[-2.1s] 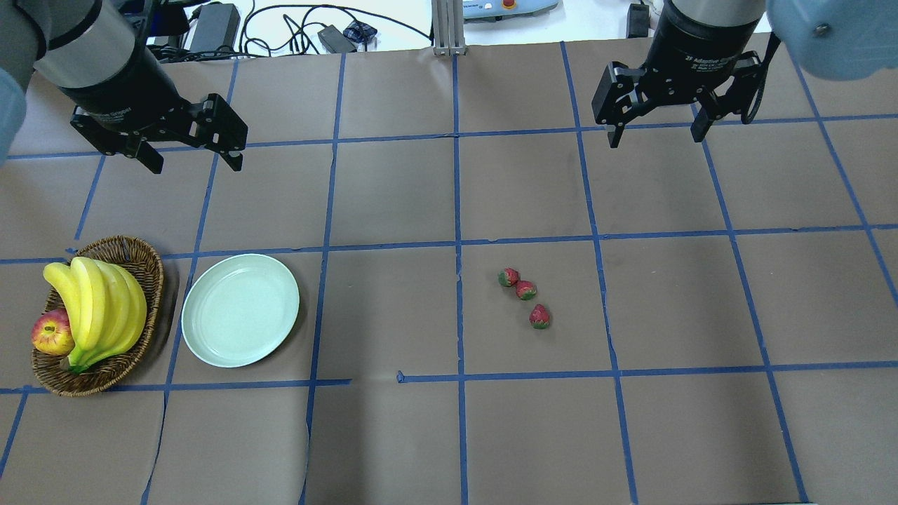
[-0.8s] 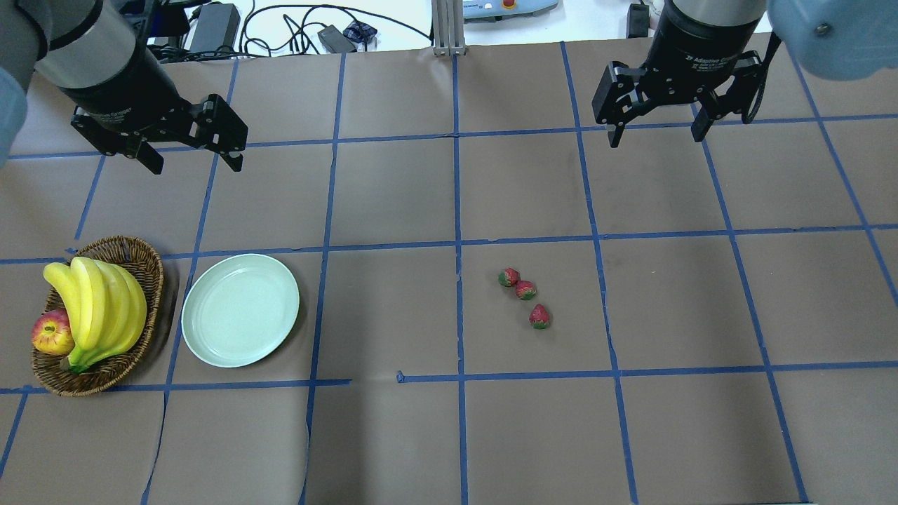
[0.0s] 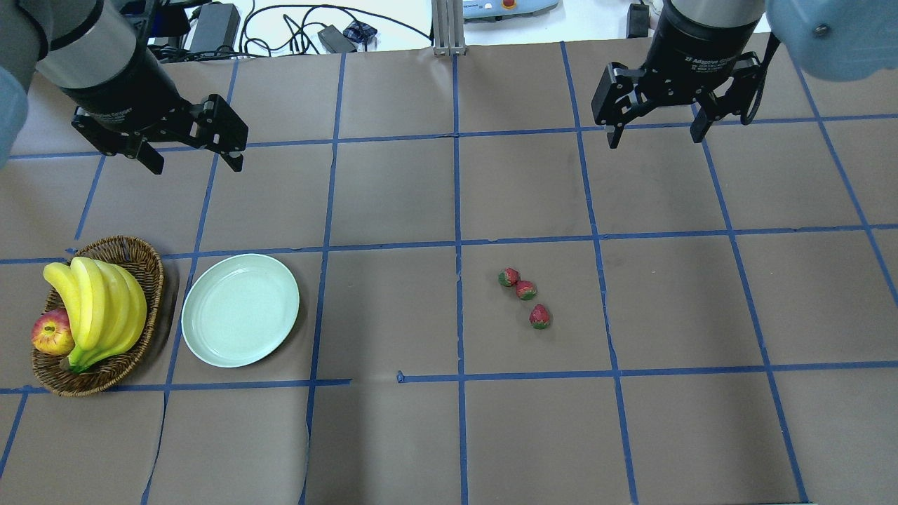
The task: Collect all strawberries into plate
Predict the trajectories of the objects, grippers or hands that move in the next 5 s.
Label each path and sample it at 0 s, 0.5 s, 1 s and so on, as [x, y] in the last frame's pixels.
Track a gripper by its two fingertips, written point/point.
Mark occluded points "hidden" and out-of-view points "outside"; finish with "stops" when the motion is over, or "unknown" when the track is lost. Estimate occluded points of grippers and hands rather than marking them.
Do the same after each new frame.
red strawberry: [509, 278] [509, 278] [509, 278] [509, 278] [509, 278] [509, 278] [509, 278] [509, 278] [508, 278] [473, 264] [422, 268]
robot's right gripper: [615, 143]/[691, 138] [601, 177]/[672, 172] [552, 226]/[613, 220] [504, 249]/[555, 241] [495, 273]/[541, 256] [484, 285]/[525, 263] [482, 290]/[522, 269] [496, 290]/[516, 280] [501, 288]/[520, 279] [471, 271]/[492, 264] [406, 277]/[427, 272]

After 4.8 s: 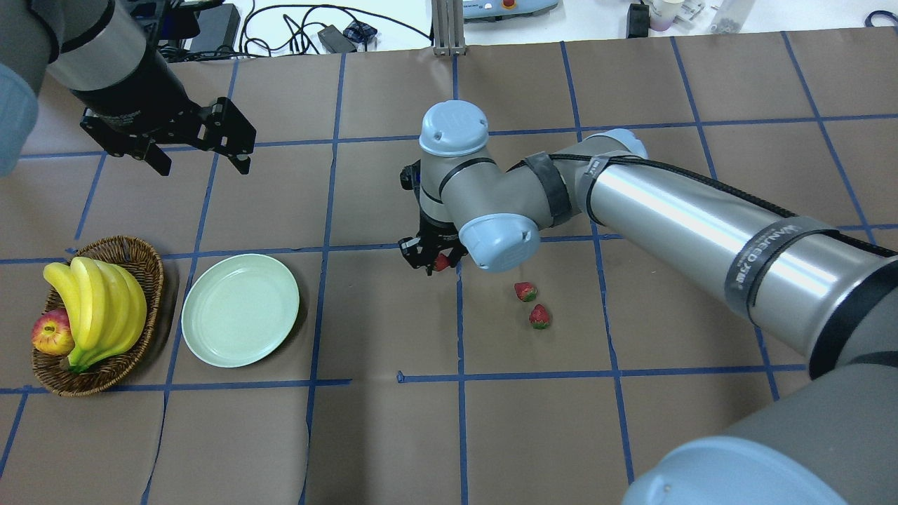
red strawberry: [439, 261] [401, 276] [372, 286] [361, 290] stops
red strawberry: [526, 290] [526, 290] [526, 290] [526, 290] [526, 290] [526, 290] [526, 290] [528, 289] [509, 284] [464, 280] [419, 286]
robot's right gripper: [434, 270]/[456, 264] [387, 282]/[408, 278] [362, 286]/[403, 279] [408, 269]/[457, 257] [481, 273]/[526, 254] [511, 295]/[555, 275] [515, 300]/[551, 284] [522, 294]/[540, 286] [513, 285]/[528, 280] [446, 283]/[463, 281] [400, 287]/[418, 285]

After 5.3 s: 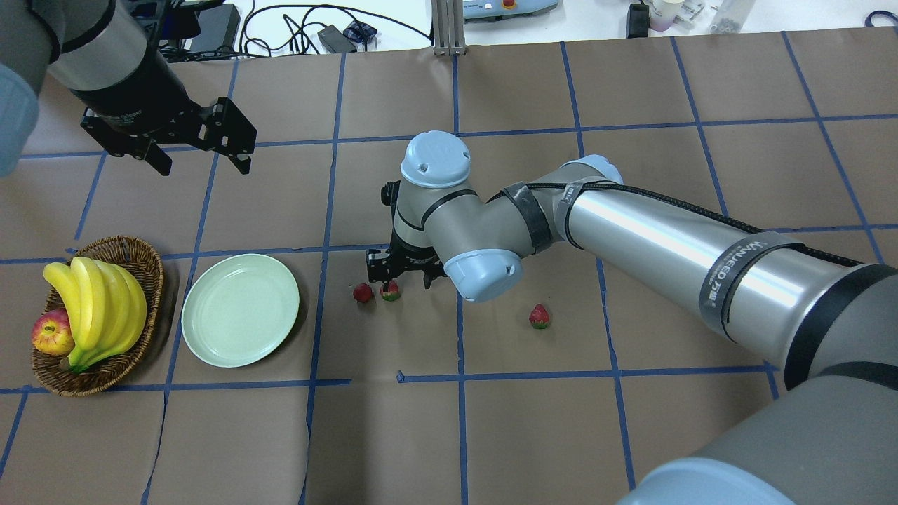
red strawberry: [540, 317] [540, 317] [540, 317] [540, 317] [540, 317] [541, 316] [522, 294] [476, 278] [425, 277] stops
robot's right gripper: [390, 286]/[424, 284] [415, 284]/[467, 278] [486, 298]/[535, 283] [510, 315]/[559, 300] [518, 326]/[565, 311] [532, 326]/[555, 318] [524, 307]/[541, 302] [461, 277]/[479, 277] [417, 282]/[434, 283] [402, 280]/[443, 281] [456, 248]/[512, 246]

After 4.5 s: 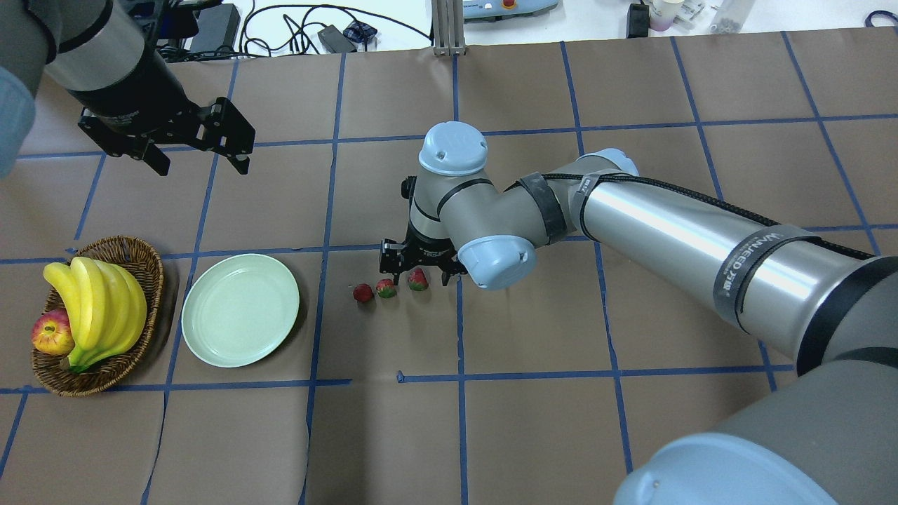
robot's left gripper: [170, 170]/[243, 167] [170, 170]/[244, 168] [172, 170]/[245, 168] [175, 172]/[248, 169] [174, 172]/[247, 169] [175, 173]/[248, 170] [177, 175]/[250, 171] [239, 229]/[308, 221] [281, 267]/[339, 246] [313, 264]/[356, 229] [359, 261]/[394, 224]
robot's right gripper: [402, 280]/[442, 282] [454, 249]/[510, 247] [553, 202]/[623, 199] [610, 148]/[689, 142] [610, 87]/[689, 83] [609, 105]/[686, 102] [609, 120]/[685, 116] stops

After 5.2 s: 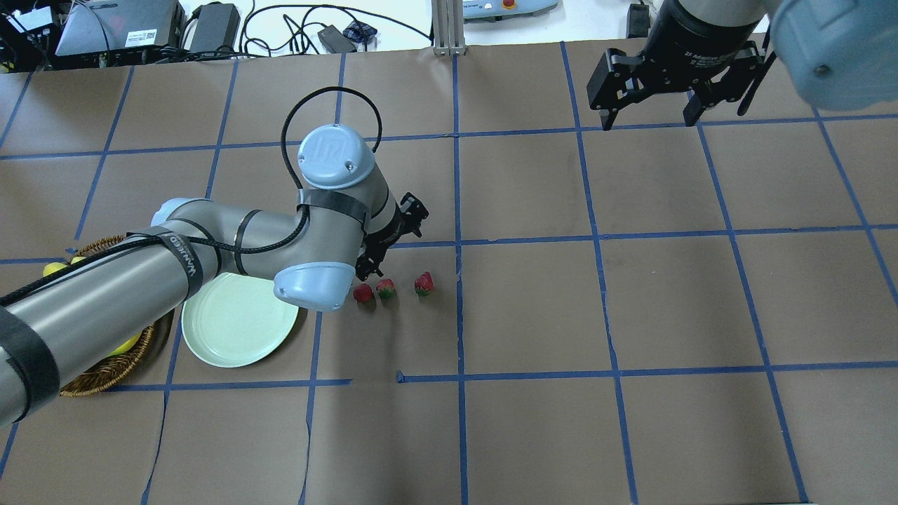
red strawberry: [424, 283] [424, 283] [424, 283] [423, 283] [423, 282] [404, 278] [340, 266] [278, 290] [252, 313] stops
robot's left gripper: [376, 267]/[410, 231] [400, 289]/[433, 254] [405, 297]/[435, 263] [409, 298]/[430, 276] [414, 290]/[427, 277] [400, 287]/[413, 275] [331, 275]/[346, 264] [263, 300]/[280, 292] [228, 320]/[262, 305] [248, 293]/[296, 269] [313, 281]/[355, 248]

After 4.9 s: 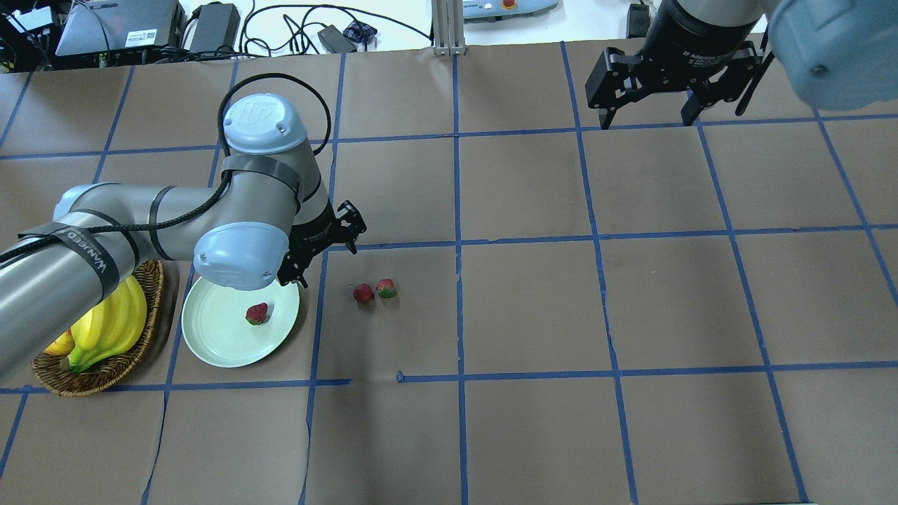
red strawberry: [386, 289] [386, 289] [386, 289] [386, 289] [386, 289] [387, 289] [386, 284] [363, 278] [327, 282] [296, 290] [264, 298]
robot's left gripper: [302, 279]/[346, 248] [355, 287]/[388, 249] [367, 288]/[393, 248] [369, 298]/[393, 258] [371, 299]/[390, 266] [374, 296]/[387, 275] [376, 288]/[386, 272] [362, 286]/[375, 271] [306, 280]/[322, 267] [240, 293]/[259, 281] [216, 303]/[236, 291]

